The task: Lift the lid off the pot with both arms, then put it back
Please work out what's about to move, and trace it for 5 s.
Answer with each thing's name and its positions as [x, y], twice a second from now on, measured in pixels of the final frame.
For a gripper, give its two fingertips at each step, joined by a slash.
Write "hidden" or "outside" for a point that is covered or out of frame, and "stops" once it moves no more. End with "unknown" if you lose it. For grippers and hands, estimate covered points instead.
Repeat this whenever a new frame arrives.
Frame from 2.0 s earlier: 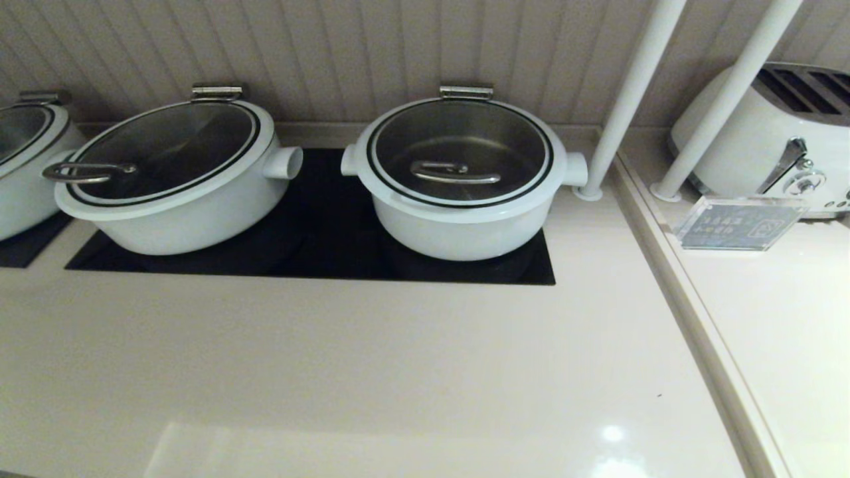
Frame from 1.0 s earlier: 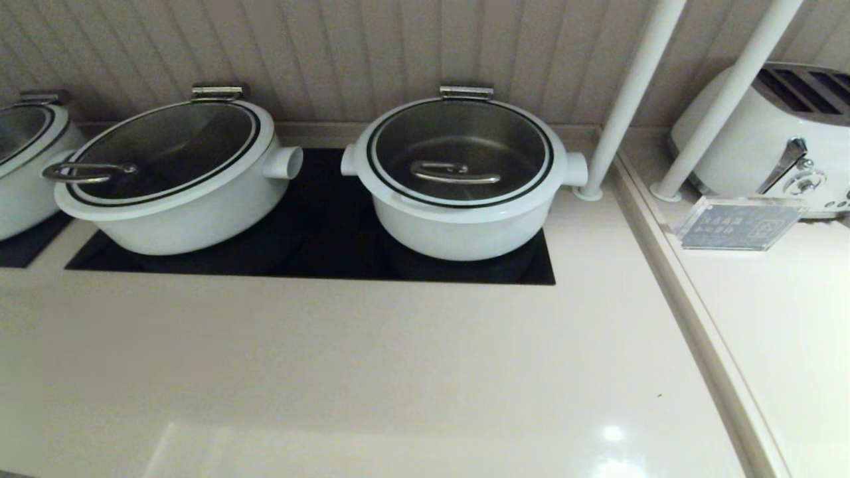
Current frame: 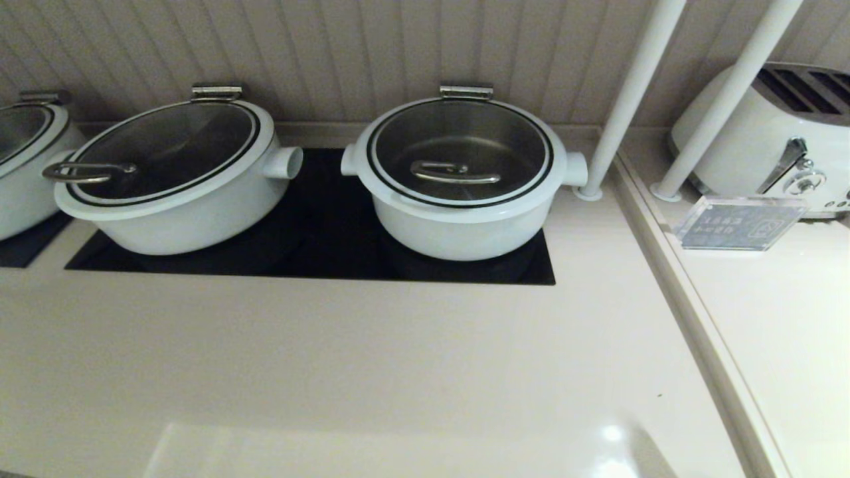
robot's right gripper: outside [718, 212]/[719, 210] [577, 219]/[578, 218] [501, 210]/[503, 209] [475, 203]/[476, 202] [467, 196]/[468, 195] [470, 185]/[471, 184] [472, 171]/[473, 170] [457, 178]/[458, 177] [451, 166]/[453, 165] [451, 148]/[453, 147]

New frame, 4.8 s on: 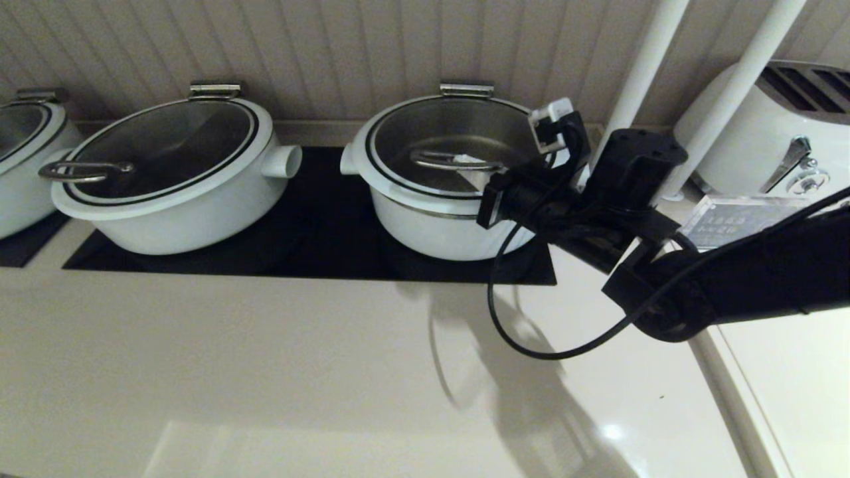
glass pot lid with white rim and metal handle: [461, 151] [460, 143] [460, 135] stops
robot's left gripper: outside outside outside outside outside outside outside outside [125, 231]/[128, 232] [280, 180]/[282, 181] [372, 160]/[374, 161]
robot's right gripper: [451, 155]/[453, 154] [453, 126]/[456, 126] [461, 110]/[463, 109] [469, 95]/[471, 95] [468, 94]/[470, 93] [468, 95]/[470, 94] [468, 93]/[470, 92] [467, 91]/[469, 91] [465, 84]/[467, 84] [463, 87]/[466, 87] [461, 90]/[463, 90]

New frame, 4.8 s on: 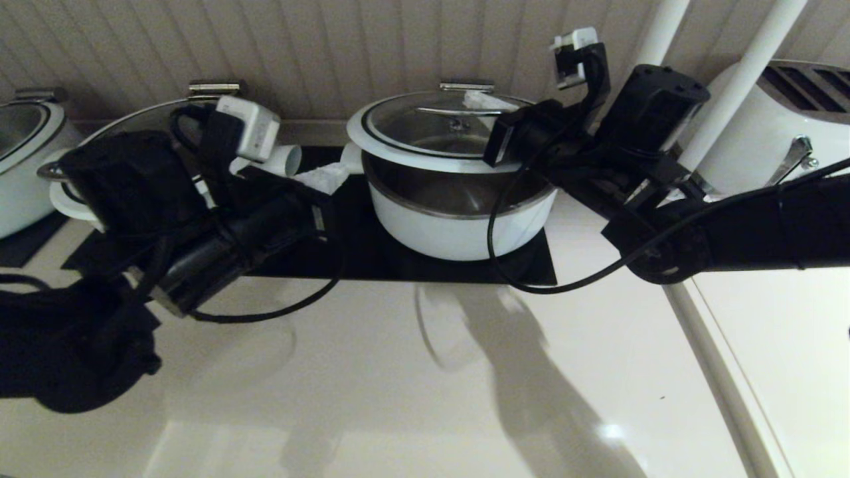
robot's left gripper: [345, 164]/[347, 165] [400, 172]/[402, 172] [413, 163]/[414, 163] [415, 154]/[417, 154] [414, 150]/[416, 151] [414, 150]/[416, 150] [413, 138]/[415, 139] [413, 137]/[415, 138] [411, 140]/[413, 140] [409, 139]/[411, 139] [408, 125]/[410, 125]
robot's right gripper: [462, 89]/[464, 88] [461, 92]/[463, 91] [462, 89]/[464, 89] [463, 85]/[465, 85] [465, 83]/[467, 83] [467, 93]/[469, 93] [476, 104]/[478, 103] [491, 105]/[493, 105] [510, 125]/[512, 124] [523, 190]/[525, 189] [516, 195]/[517, 193]

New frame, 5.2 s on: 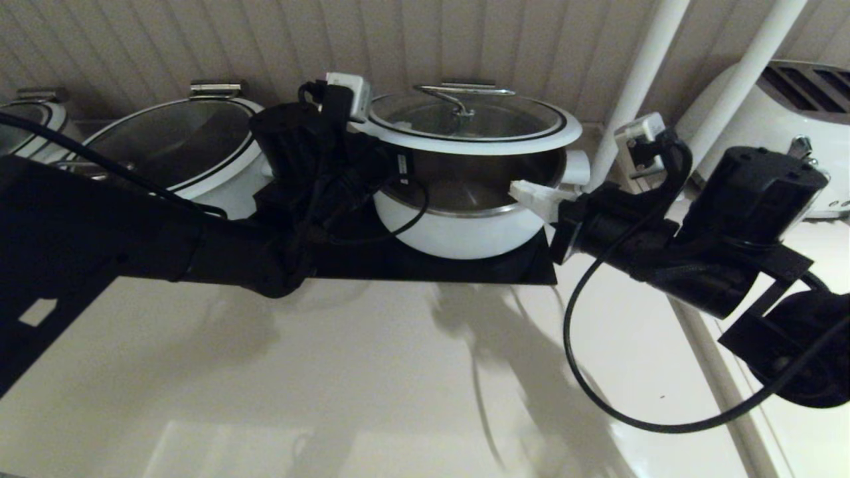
robot's left gripper: [408, 123]/[410, 123] [408, 123]/[410, 123] [409, 126]/[411, 126] [403, 139]/[405, 139] [400, 137]/[402, 137] [389, 163]/[391, 164] [356, 177]/[358, 178] [307, 197]/[309, 198] [266, 242]/[268, 242] [233, 308]/[235, 309] [198, 391]/[200, 392]
robot's right gripper: [508, 183]/[510, 182] [493, 165]/[495, 165] [498, 137]/[500, 137] [499, 134]/[501, 133] [500, 129]/[501, 128] [501, 118]/[503, 118] [501, 111]/[503, 110] stops

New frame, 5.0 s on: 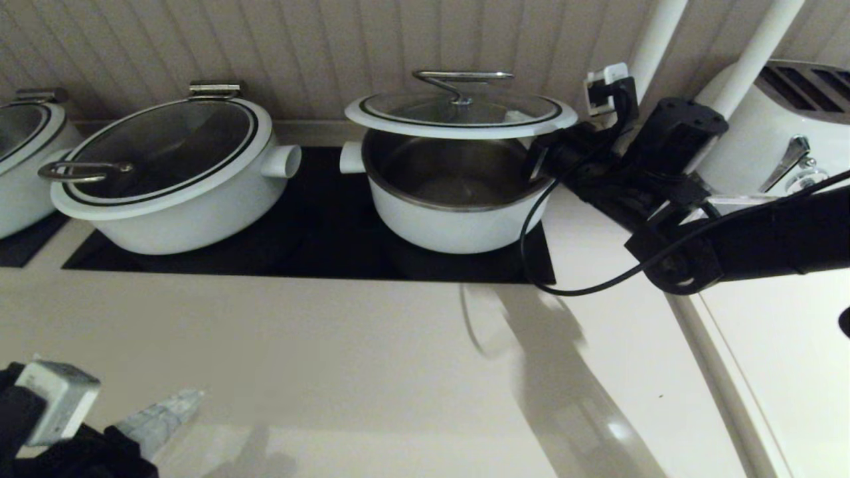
glass pot lid with white rim and metal handle: [461, 113] [461, 113] [462, 113] [463, 111] [464, 109] [464, 109] [464, 107] [464, 104] [464, 99] [464, 94] [465, 90]
robot's left gripper: [198, 391]/[200, 392] outside outside outside outside outside outside outside outside outside outside
robot's right gripper: [501, 111]/[503, 111] [501, 111]/[503, 110] [502, 109]/[504, 108] [504, 105]/[506, 104] [504, 103]/[506, 103] [504, 103]/[507, 102] [505, 101]/[507, 101] [509, 98]/[511, 98] [510, 93]/[512, 92] [510, 91]/[512, 91] [512, 84]/[514, 83]

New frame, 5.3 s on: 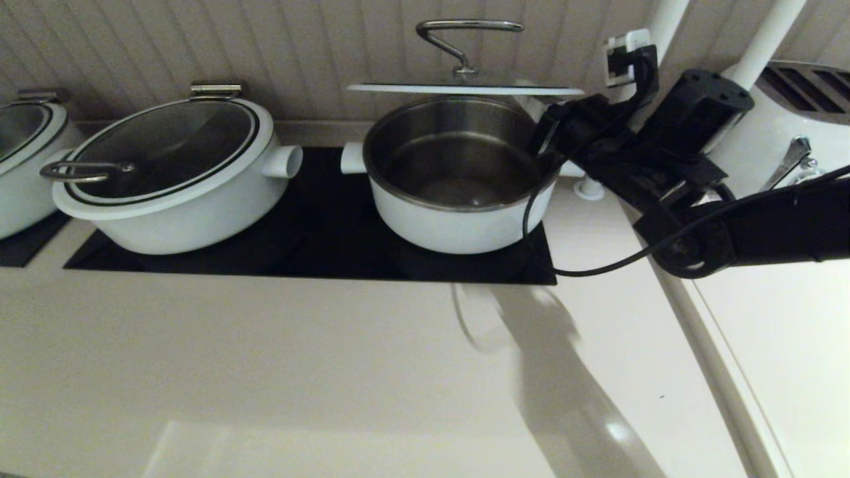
glass pot lid with white rim and metal handle: [465, 88] [465, 80] [465, 70] [466, 60] [467, 48] [469, 44] [470, 34] [471, 28] [473, 22] stops
robot's right gripper: [513, 78]/[515, 77] [517, 65]/[519, 65] [522, 48]/[524, 47] [528, 42]/[530, 41] [532, 27]/[534, 27] [535, 22]/[537, 22] [544, 7]/[546, 7] outside outside stops

